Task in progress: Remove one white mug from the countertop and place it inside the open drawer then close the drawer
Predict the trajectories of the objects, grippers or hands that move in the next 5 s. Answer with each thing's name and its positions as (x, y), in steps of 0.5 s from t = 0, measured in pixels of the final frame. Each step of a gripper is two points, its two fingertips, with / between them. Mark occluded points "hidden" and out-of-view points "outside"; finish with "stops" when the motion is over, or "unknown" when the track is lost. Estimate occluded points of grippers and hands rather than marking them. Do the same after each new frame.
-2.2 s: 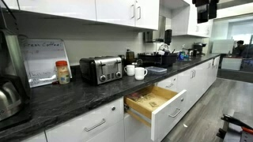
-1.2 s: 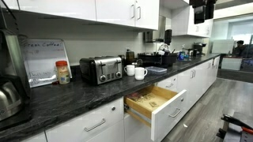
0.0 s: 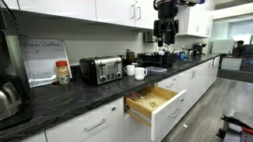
gripper: (171, 44)/(161, 46) (171, 42)/(161, 45) (164, 42)/(154, 45) (156, 51)/(147, 54) (152, 56)/(143, 59) (147, 59)/(140, 63) (146, 60)/(139, 63) (145, 60)/(138, 63) (144, 65)/(137, 68) (140, 66)/(133, 69) (137, 68)/(131, 71)

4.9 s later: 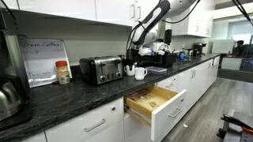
white mug: (140, 73) (140, 73) (140, 73) (140, 73) (140, 73) (140, 73) (141, 70) (143, 66) (145, 62) (149, 63) (155, 65)
gripper: (137, 67)/(131, 70) (138, 68)/(131, 71) (139, 70)/(132, 73) (139, 73)/(133, 75) (138, 75)/(135, 76) (136, 75)/(136, 75) (137, 72)/(136, 72) (137, 65)/(136, 65) (140, 63)/(140, 63) (147, 64)/(147, 64) (154, 67)/(153, 68)

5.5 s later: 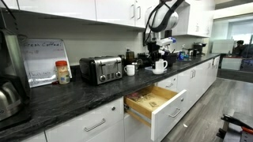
white mug: (159, 67) (160, 70) (160, 73) (160, 77) (162, 82) (162, 87) (162, 92) (159, 95) (157, 98) (155, 100) (155, 100)
gripper: (155, 68)/(154, 69) (155, 69)/(154, 69) (156, 73)/(155, 73) (156, 78)/(155, 78) (157, 84)/(157, 84) (157, 87)/(157, 87) (157, 93)/(156, 94) (153, 97)/(153, 97) (152, 99)/(151, 100) (151, 100)/(150, 101) (151, 98)/(147, 100)

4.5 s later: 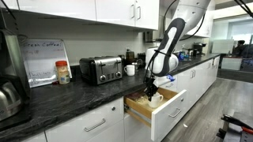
gripper: (151, 100)/(150, 101) (151, 98)/(146, 100) (152, 91)/(143, 95) (154, 79)/(145, 83) (165, 71)/(155, 75) (178, 71)/(168, 75) (191, 79)/(182, 84) (196, 85)/(188, 90) (196, 87)/(187, 92) stops

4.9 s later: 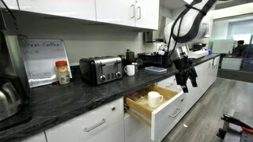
white mug: (155, 100) (155, 100) (155, 100) (155, 100) (155, 100) (154, 100) (154, 99) (153, 99) (150, 98) (147, 97) (144, 96)
wooden drawer with white front: (155, 107) (155, 107) (155, 107) (155, 107) (155, 107) (154, 107) (154, 107) (153, 106) (150, 105) (146, 103) (143, 102)
gripper: (195, 87)/(187, 92) (193, 92)/(185, 98) (190, 98)/(182, 104) (186, 100)/(179, 106) (181, 99)/(174, 105) (181, 101)/(174, 107) (178, 100)/(172, 107) (176, 99)/(171, 106) (173, 98)/(167, 105) (169, 96)/(163, 102) (165, 94)/(159, 100)

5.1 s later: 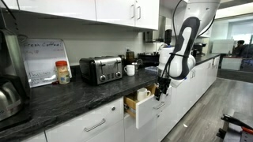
white mug: (143, 95) (141, 95) (139, 94) (138, 93) hidden hidden hidden hidden hidden hidden hidden
wooden drawer with white front: (142, 101) (140, 101) (138, 100) (137, 99) (135, 98) stops
gripper: (164, 94)/(158, 100) (161, 93)/(155, 99) (160, 93)/(153, 98) (158, 93)/(151, 97) (156, 93)/(149, 97) (155, 92)/(147, 97) (154, 92)/(147, 97) (154, 92)/(147, 97) (155, 94)/(148, 98) (162, 97)/(155, 103) (165, 95)/(158, 101)

